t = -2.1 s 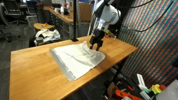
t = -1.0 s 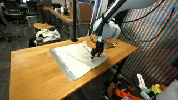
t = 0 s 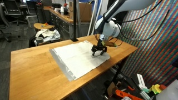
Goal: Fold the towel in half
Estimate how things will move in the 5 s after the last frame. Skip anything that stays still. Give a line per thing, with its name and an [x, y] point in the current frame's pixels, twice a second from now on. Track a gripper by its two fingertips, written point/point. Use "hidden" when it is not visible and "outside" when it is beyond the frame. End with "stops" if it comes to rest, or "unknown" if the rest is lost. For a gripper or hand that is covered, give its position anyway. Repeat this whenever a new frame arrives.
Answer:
gripper: [101, 56]/[93, 56] [104, 52]/[97, 51] [110, 52]/[103, 52] [110, 54]/[105, 55] [107, 56]/[103, 56] [104, 57]/[103, 56] [104, 55]/[104, 55] [106, 52]/[106, 52] [108, 54]/[104, 54] [108, 55]/[103, 55] [108, 57]/[105, 57]

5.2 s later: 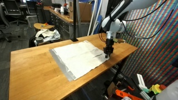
white towel: [80, 58] [80, 58] [81, 58] [81, 57] [80, 58] [80, 58] [80, 58] [79, 59] [78, 60] [77, 61] [78, 62]
gripper: [109, 58]/[107, 58] [109, 59]/[108, 59] [108, 56]/[108, 57] [109, 52]/[108, 52] [110, 55]/[109, 55] [110, 55]/[109, 56] [110, 52]/[109, 52] [108, 48]/[108, 49] [98, 54]/[97, 55] [89, 61]/[88, 62] [82, 65]/[81, 66]

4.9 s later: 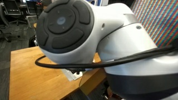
gripper: [84, 64]/[83, 65] [81, 65]/[77, 69] [88, 49]/[80, 54] [95, 43]/[86, 45] [91, 46]/[82, 46] [92, 48]/[84, 48] [92, 49]/[84, 49] [90, 50]/[85, 51] [88, 50]/[87, 50] [85, 47]/[84, 48] [77, 50]/[76, 50]

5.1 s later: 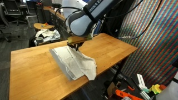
white towel: [76, 62] [76, 62] [75, 62] [74, 62] [73, 62] [73, 62] [73, 62] [73, 63] [73, 63] stops
gripper: [78, 50]/[76, 50] [79, 50]/[78, 50] [75, 47]/[74, 48] [64, 50]/[63, 50] [54, 53]/[53, 52] [55, 53]/[49, 53] [61, 58]/[48, 61] [65, 61]/[56, 65] [62, 64]/[59, 65] [56, 59]/[54, 59] [51, 55]/[49, 55]

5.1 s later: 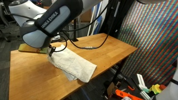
gripper: [51, 55]/[49, 55] [48, 50]/[47, 50] [51, 46]/[51, 46] [55, 46]/[55, 45] [54, 48]/[51, 45] [59, 42]/[51, 40] [68, 44]/[60, 44] [68, 47]/[61, 47] [67, 49]/[60, 47] [70, 49]/[63, 48] [74, 48]/[68, 48]

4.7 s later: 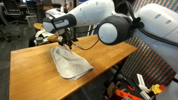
gripper: [71, 49]/[65, 48] [75, 48]/[69, 48] [76, 47]/[70, 47] [78, 47]/[72, 46] [78, 46]/[73, 45] [74, 43]/[68, 42] [69, 37]/[62, 35] [72, 38]/[63, 37] [73, 41]/[63, 42] [68, 45]/[58, 46] [63, 49]/[54, 48]

